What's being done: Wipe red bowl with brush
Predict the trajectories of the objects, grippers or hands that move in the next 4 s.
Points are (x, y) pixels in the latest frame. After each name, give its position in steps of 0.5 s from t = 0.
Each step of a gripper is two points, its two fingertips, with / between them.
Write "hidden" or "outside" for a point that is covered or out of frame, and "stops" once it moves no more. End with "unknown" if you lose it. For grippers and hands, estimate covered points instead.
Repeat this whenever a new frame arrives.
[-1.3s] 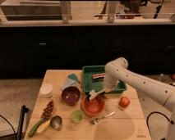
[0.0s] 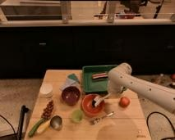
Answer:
white dish brush with black bristles: (101, 99) (100, 101) (100, 102) (99, 102) (98, 99) (99, 101) (101, 102) (96, 99) (91, 102)
robot gripper: (113, 95)/(111, 92) (112, 96)/(109, 93) (110, 97)/(107, 94) (109, 96)/(106, 94) (108, 94)/(105, 91) (109, 95)/(106, 93) (110, 95)/(107, 93) (105, 93)/(102, 90) (100, 94)/(97, 92)

